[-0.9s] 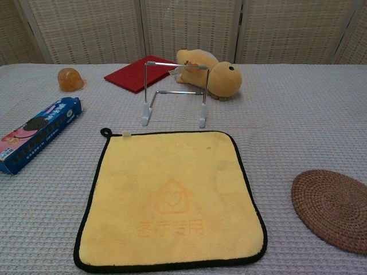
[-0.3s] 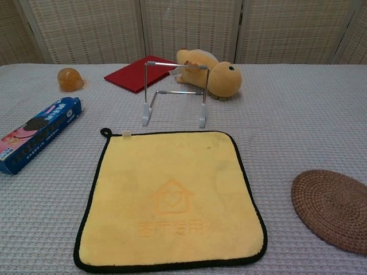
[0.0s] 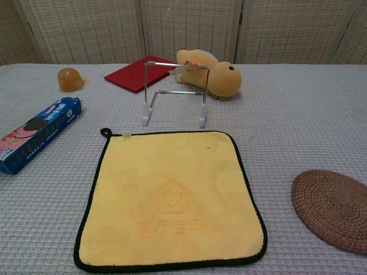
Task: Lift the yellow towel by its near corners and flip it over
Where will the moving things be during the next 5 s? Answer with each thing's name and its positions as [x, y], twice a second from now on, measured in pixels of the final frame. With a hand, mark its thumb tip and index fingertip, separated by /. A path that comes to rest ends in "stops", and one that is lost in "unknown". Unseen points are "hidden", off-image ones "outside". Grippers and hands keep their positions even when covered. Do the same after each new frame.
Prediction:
left robot hand: outside [0, 174]/[38, 135] [49, 243]/[90, 207] [73, 264]/[112, 230] [83, 268]/[119, 235] [93, 263]/[127, 229] [103, 249]/[120, 229] [102, 245]/[109, 232] [97, 243]/[106, 231] stops
right robot hand: outside [366, 123]/[358, 74] [366, 138]/[352, 90] [366, 143]/[352, 95] [366, 142]/[361, 93] outside [366, 144]/[361, 96] [362, 161]/[331, 109] [297, 209]/[255, 169] [265, 250]/[230, 222] [260, 260]/[228, 233]

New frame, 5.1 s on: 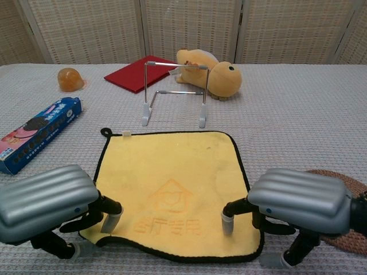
yellow towel with dark backing: [170, 192] [170, 189] [168, 174] [163, 131] [162, 81] [166, 65] [166, 56] [163, 58] [165, 65] [167, 69] [170, 75]
left robot hand: [97, 246]/[106, 233] [98, 243]/[106, 230] [107, 206]/[108, 193] [105, 108]/[102, 90] [116, 37]/[111, 20] [123, 12]/[118, 2] [124, 2]/[119, 0] [121, 5]/[117, 0] [125, 16]/[120, 3] [134, 15]/[130, 4] [127, 27]/[127, 13]
right robot hand: [260, 261]/[228, 234] [242, 244]/[223, 226] [219, 211]/[209, 198] [201, 123]/[196, 106] [194, 36]/[193, 19] [200, 10]/[200, 1] [202, 3]/[202, 0] [197, 6]/[199, 0] [198, 19]/[201, 5] [200, 24]/[199, 9] [202, 33]/[200, 17]

